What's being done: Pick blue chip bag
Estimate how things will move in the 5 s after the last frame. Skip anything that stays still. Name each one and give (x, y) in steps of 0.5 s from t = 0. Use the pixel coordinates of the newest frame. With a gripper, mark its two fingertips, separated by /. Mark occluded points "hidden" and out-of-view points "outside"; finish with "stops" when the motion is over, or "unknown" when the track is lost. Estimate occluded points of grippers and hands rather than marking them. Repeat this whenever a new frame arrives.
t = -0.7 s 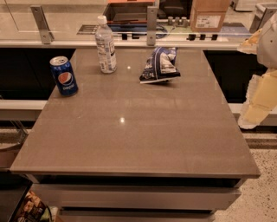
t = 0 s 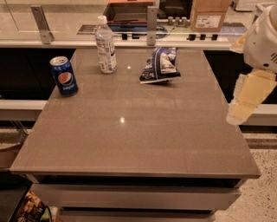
robot gripper: (233, 121)/(231, 49) (216, 119)/(222, 51) (202, 111)/(212, 49) (190, 100)/(203, 45) (176, 88)/(192, 44) (174, 87)/(189, 44) (169, 84)/(184, 45) (163, 82)/(176, 47) (157, 84)/(170, 51) (154, 84)/(164, 55) (155, 81)/(163, 57)

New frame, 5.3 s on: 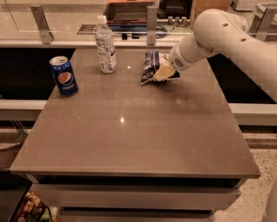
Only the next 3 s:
blue chip bag: (159, 67) (159, 67) (159, 67) (159, 59) (160, 51) (158, 39) (156, 28)
robot gripper: (155, 78)/(162, 59) (156, 77)/(161, 61) (156, 75)/(160, 63) (157, 68)/(161, 55) (158, 61)/(161, 48) (156, 51)/(160, 37) (154, 42)/(158, 27)

